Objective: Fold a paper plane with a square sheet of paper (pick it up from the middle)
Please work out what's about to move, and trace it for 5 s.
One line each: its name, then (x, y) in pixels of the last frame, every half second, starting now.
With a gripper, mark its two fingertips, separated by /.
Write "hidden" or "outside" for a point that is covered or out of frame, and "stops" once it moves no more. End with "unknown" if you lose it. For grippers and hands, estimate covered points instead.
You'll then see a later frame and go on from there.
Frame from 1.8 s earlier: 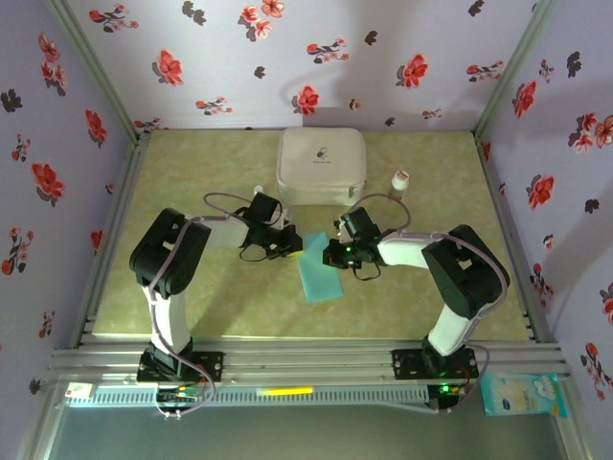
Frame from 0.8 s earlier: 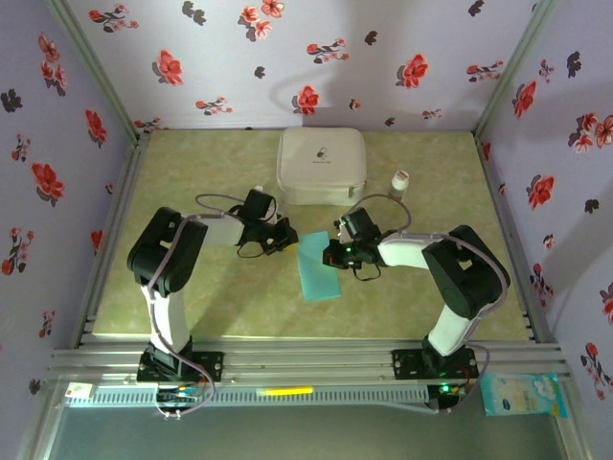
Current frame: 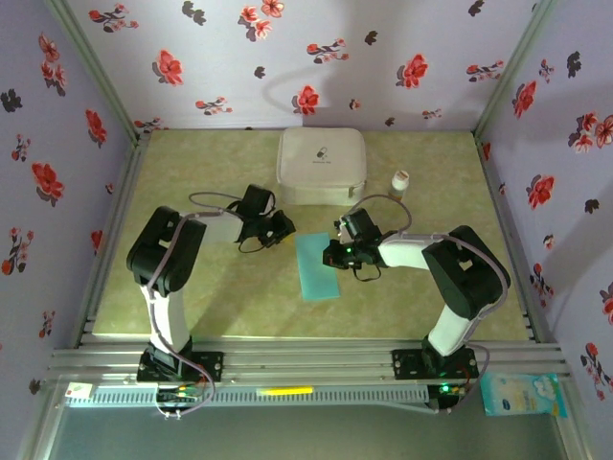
robot's left gripper: (292, 232)/(294, 231) (305, 237)/(305, 237) (310, 271)/(310, 271) (308, 276)/(310, 275) (315, 293)/(316, 292) (312, 294)/(315, 293) (302, 239)/(305, 238) (302, 244)/(304, 243) stops
robot's right gripper: (326, 261)/(326, 261) (326, 261)/(326, 261) (326, 261)/(326, 261) (326, 261)/(326, 261) (326, 261)/(326, 261) (326, 261)/(326, 261) (331, 247)/(339, 249) (342, 273)/(351, 278) (334, 283)/(344, 288) (335, 284)/(344, 290) (329, 281)/(337, 287)

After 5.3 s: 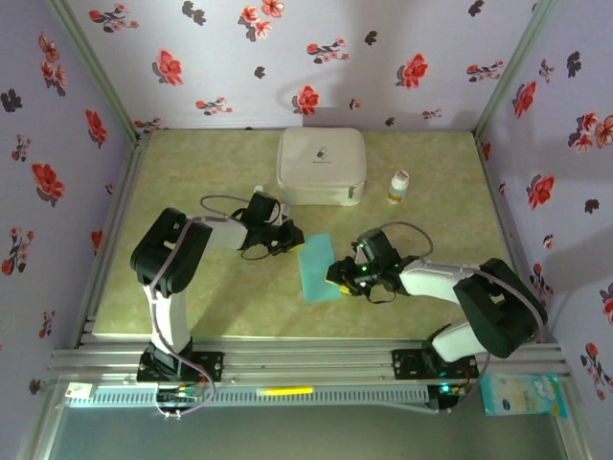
robot's left gripper: (304, 243)/(306, 242) (306, 242)/(307, 241) (306, 242)/(307, 241) (306, 242)/(308, 241) (305, 238)/(312, 234) (301, 233)/(311, 233) (319, 276)/(328, 288) (323, 279)/(333, 298) (326, 273)/(335, 288) (332, 277)/(334, 281) (327, 275)/(327, 275)
robot's right gripper: (327, 279)/(335, 284) (325, 271)/(333, 277) (328, 274)/(335, 281) (329, 269)/(333, 273) (330, 269)/(330, 269) (331, 264)/(332, 267) (329, 263)/(331, 266) (329, 263)/(331, 266) (329, 263)/(331, 266) (329, 263)/(331, 266) (340, 258)/(345, 263)

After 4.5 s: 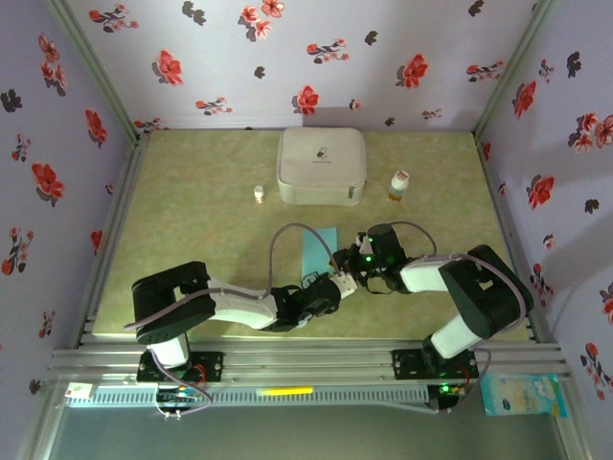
robot's left gripper: (332, 278)/(334, 281) (327, 275)/(327, 275) (325, 268)/(325, 268) (324, 273)/(324, 273) (324, 272)/(324, 272) (322, 269)/(322, 269) (325, 269)/(325, 269) (326, 270)/(326, 270) (324, 272)/(326, 272) (323, 274)/(324, 274) (328, 267)/(328, 267)
robot's right gripper: (329, 263)/(331, 266) (341, 258)/(346, 263) (353, 264)/(359, 268) (342, 286)/(342, 286) (326, 286)/(326, 286) (335, 287)/(336, 287) (337, 283)/(337, 283) (331, 282)/(331, 282) (331, 282)/(332, 282) (333, 282)/(333, 282) (337, 282)/(337, 282)

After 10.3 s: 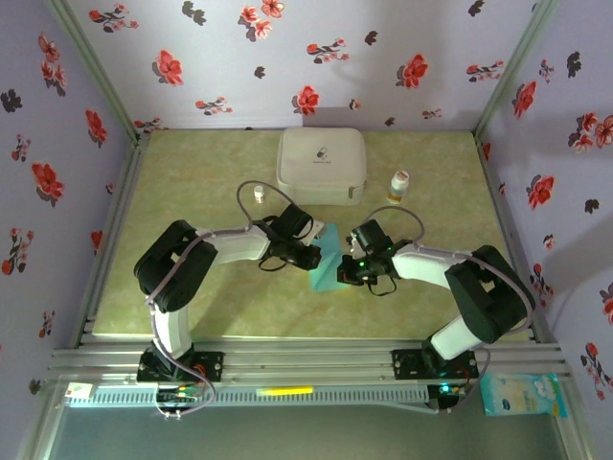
robot's right gripper: (340, 279)/(340, 279) (340, 279)/(340, 279) (339, 279)/(339, 279) (339, 279)/(339, 279) (339, 279)/(339, 279) (339, 279)/(339, 279) (334, 263)/(334, 263) (325, 256)/(325, 256) (327, 262)/(327, 262) (333, 252)/(333, 252) (341, 255)/(341, 255)

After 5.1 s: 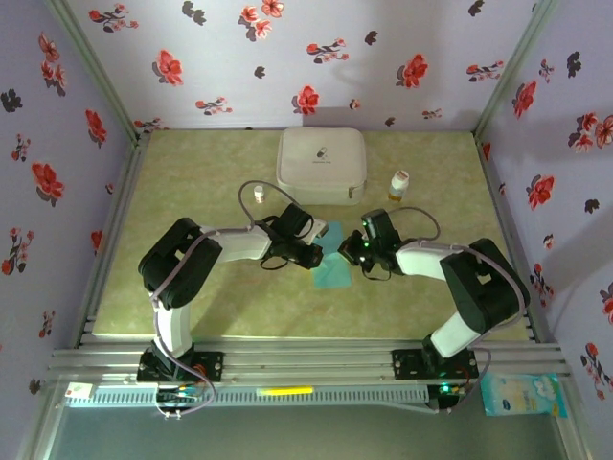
robot's left gripper: (319, 260)/(319, 260) (320, 260)/(320, 260) (320, 260)/(320, 260) (320, 260)/(320, 260) (306, 251)/(315, 252) (320, 260)/(321, 260) (332, 268)/(332, 268) (330, 271)/(330, 271) (326, 276)/(326, 276) (323, 281)/(323, 281) (315, 287)/(315, 287)

